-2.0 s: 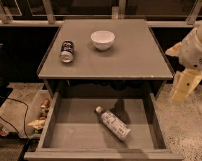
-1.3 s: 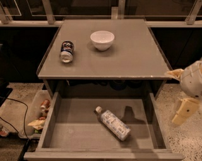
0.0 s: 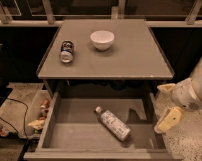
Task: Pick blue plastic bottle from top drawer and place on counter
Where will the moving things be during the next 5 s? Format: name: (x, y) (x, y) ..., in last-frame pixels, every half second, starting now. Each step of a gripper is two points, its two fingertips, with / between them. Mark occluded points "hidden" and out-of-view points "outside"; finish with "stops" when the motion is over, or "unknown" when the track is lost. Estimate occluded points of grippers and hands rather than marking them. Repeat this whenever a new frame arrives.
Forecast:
robot gripper with yellow fingers: (157, 130)/(157, 87) (146, 129)/(152, 91) (146, 129)/(153, 91) (131, 136)/(145, 96) (117, 138)/(137, 98) (108, 137)/(131, 99) (106, 139)/(128, 102) (104, 140)/(125, 105) (103, 139)/(124, 106) (102, 138)/(124, 107) (104, 139)/(126, 109)

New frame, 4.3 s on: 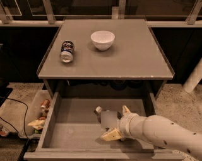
plastic bottle with blue label: (114, 124) (114, 124) (114, 124) (114, 123) (115, 122) (116, 116) (117, 110) (121, 102) (126, 92) (131, 81) (133, 67)
robot gripper with yellow fingers: (102, 138)/(124, 106) (103, 139)/(125, 108) (105, 134)/(122, 112) (107, 129)/(119, 114) (109, 126)/(119, 114) (111, 121)/(120, 108) (113, 116)/(122, 102) (117, 109)/(125, 94) (122, 99)/(130, 83) (126, 87)/(135, 72) (129, 72)/(137, 59)

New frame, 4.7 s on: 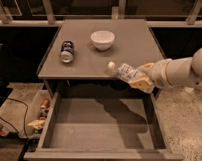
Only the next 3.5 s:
plastic bottle with blue label: (133, 77) (134, 62) (133, 57) (131, 55) (131, 53) (132, 51) (132, 51) (132, 53)
robot gripper with yellow fingers: (128, 83)/(137, 68) (129, 67)/(137, 54) (129, 61)/(137, 49) (128, 60)/(136, 47) (128, 56)/(136, 45) stops

